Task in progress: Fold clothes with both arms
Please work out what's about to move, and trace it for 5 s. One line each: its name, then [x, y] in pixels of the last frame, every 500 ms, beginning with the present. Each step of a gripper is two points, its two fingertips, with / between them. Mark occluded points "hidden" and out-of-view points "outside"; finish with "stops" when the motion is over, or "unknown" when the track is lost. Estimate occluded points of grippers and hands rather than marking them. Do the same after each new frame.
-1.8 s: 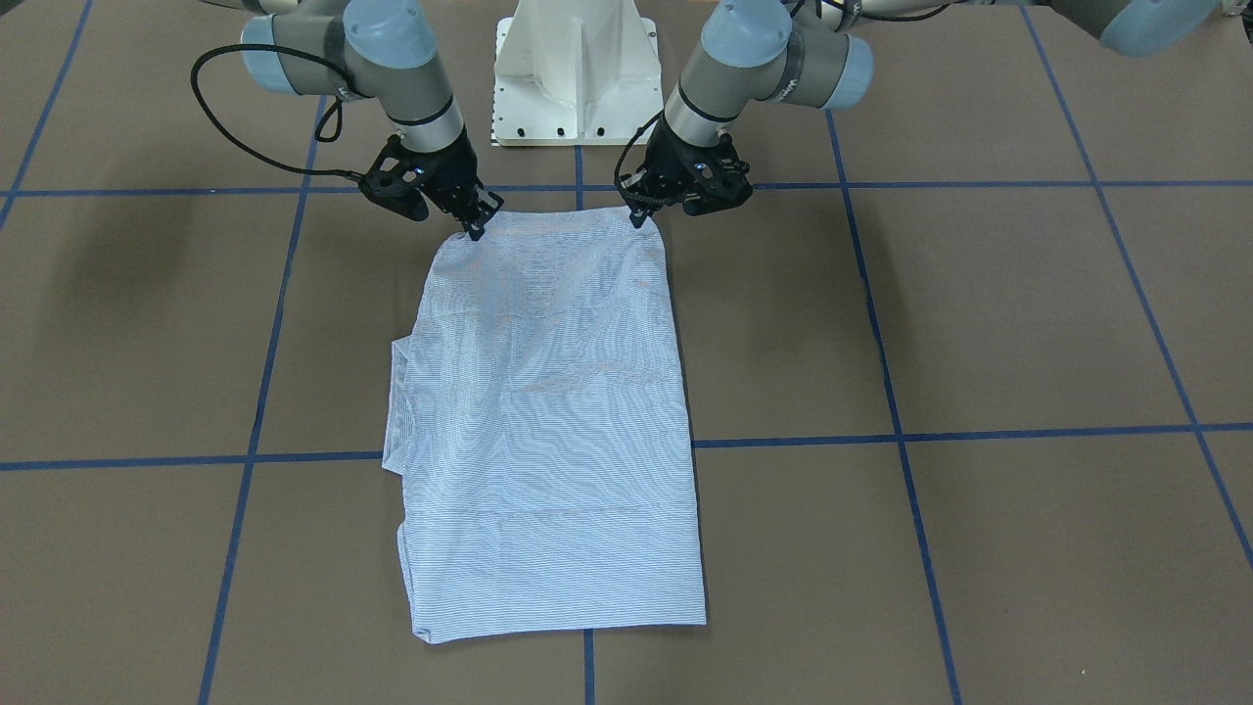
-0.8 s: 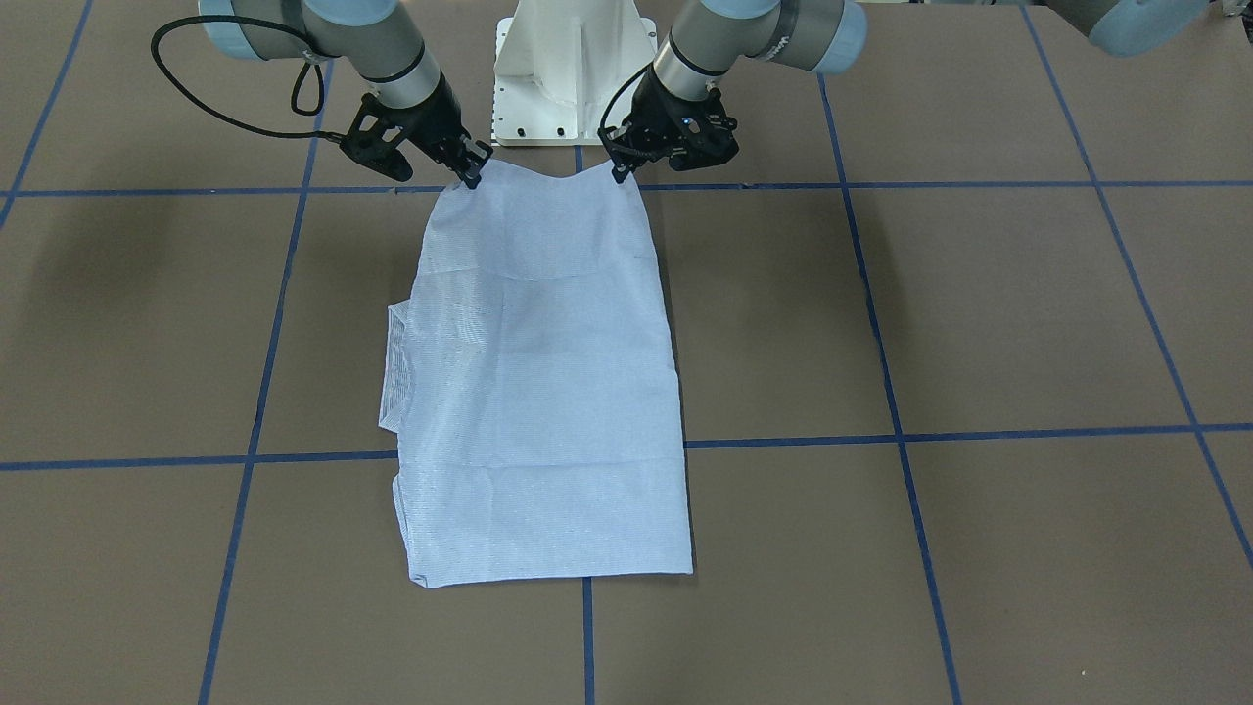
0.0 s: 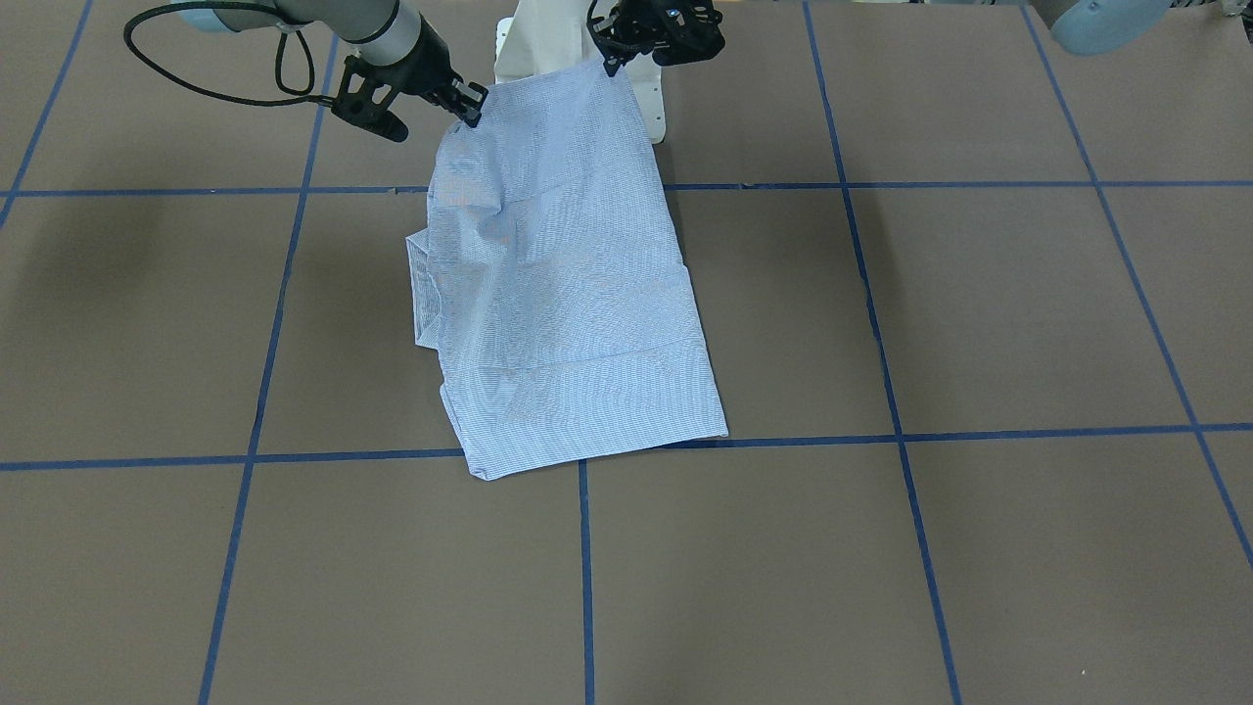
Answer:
light blue striped shirt: [562, 286] [568, 302] [573, 321] [579, 341] [585, 362] [587, 373] [588, 383] stops
robot's left gripper: [611, 73]/[610, 73] [638, 122]/[637, 123] [679, 212]/[678, 212] [678, 312]/[677, 313] [697, 378]/[696, 378] [696, 404]/[695, 405] [705, 416]/[703, 417] [744, 416]/[708, 435] [778, 377]/[726, 399] [883, 344]/[822, 350] [1085, 361]/[1008, 359]
robot's right gripper: [474, 123]/[474, 123] [462, 163]/[462, 162] [483, 247]/[483, 247] [508, 327]/[507, 327] [504, 383]/[504, 383] [506, 389]/[505, 389] [513, 400]/[507, 396] [519, 420]/[467, 392] [535, 418]/[466, 398] [439, 434]/[358, 437] [235, 429]/[130, 444]

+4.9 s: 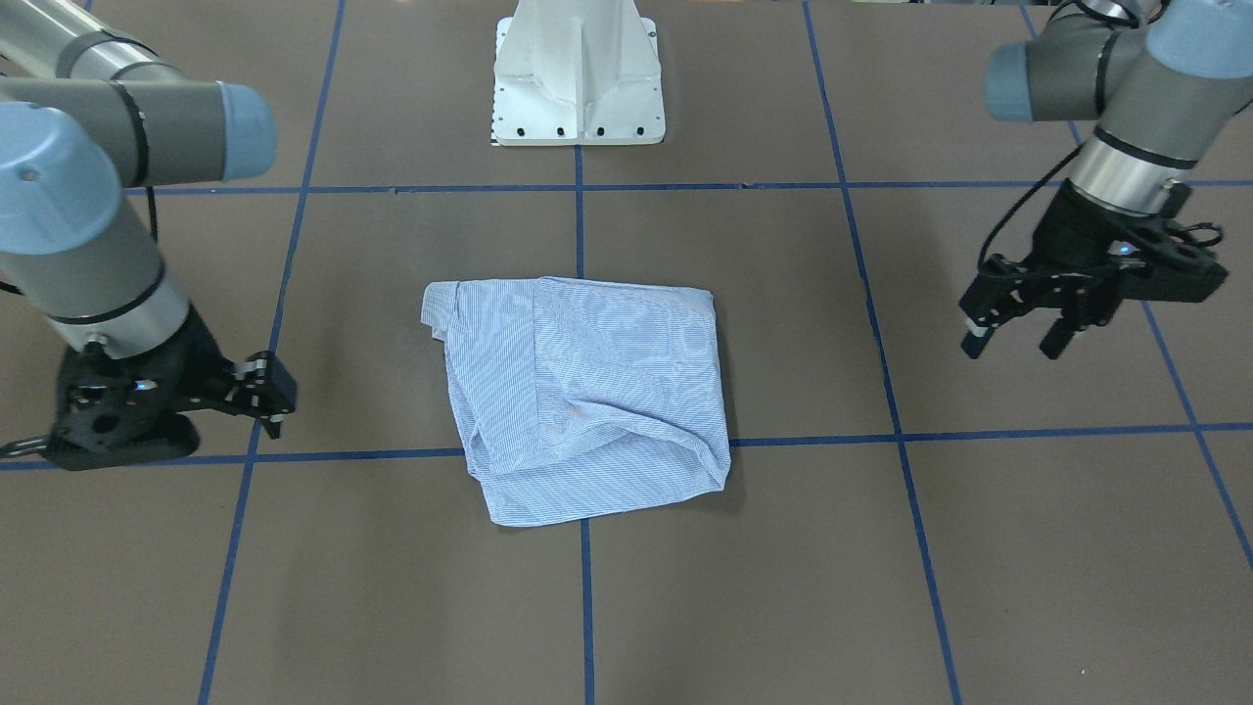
robot's left gripper: [1046, 357]/[973, 355] outside/[1204, 367] outside outside outside outside outside outside outside stops
robot's right gripper: [271, 431]/[170, 444] [41, 409]/outside outside outside outside outside outside outside outside outside outside

